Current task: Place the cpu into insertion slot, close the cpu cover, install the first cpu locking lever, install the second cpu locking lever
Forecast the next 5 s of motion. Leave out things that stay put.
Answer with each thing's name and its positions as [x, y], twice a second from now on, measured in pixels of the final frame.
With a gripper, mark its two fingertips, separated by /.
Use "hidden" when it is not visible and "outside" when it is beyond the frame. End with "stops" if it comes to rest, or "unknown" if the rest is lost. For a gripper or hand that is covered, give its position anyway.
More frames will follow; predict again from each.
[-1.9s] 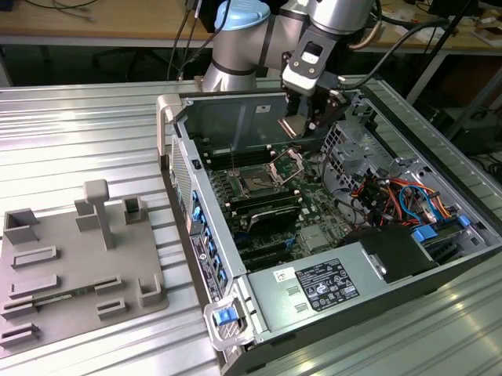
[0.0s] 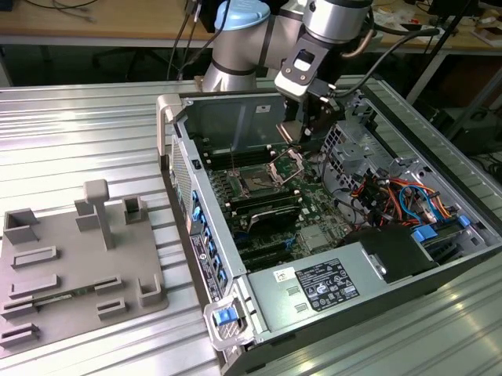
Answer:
square silver CPU chip: [291, 132] [290, 133] [289, 135] [288, 137] [287, 138] [286, 139] [284, 140] [282, 143] [281, 145] stops
gripper: [304, 137]/[290, 119] [302, 140]/[288, 123] [299, 143]/[286, 126] [299, 143]/[286, 126] [299, 143]/[286, 126] [299, 144]/[286, 126] [297, 145]/[284, 127] [295, 148]/[283, 130] stops

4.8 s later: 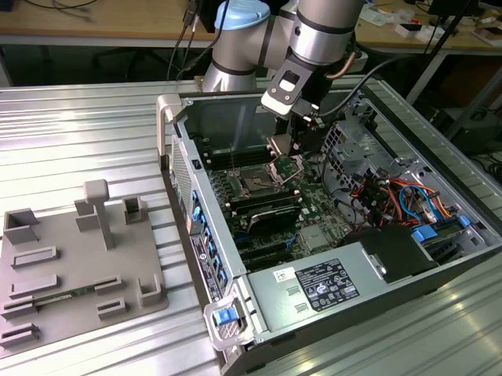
square silver CPU chip: [281, 145] [276, 148] [271, 151] [266, 154] [262, 158] [260, 162] [259, 167] [257, 171] stops
gripper: [293, 150]/[281, 132] [291, 152]/[280, 134] [285, 156]/[273, 139] [277, 159]/[267, 142] [275, 161]/[264, 145] [271, 166]/[261, 149] [266, 176]/[257, 160] stops

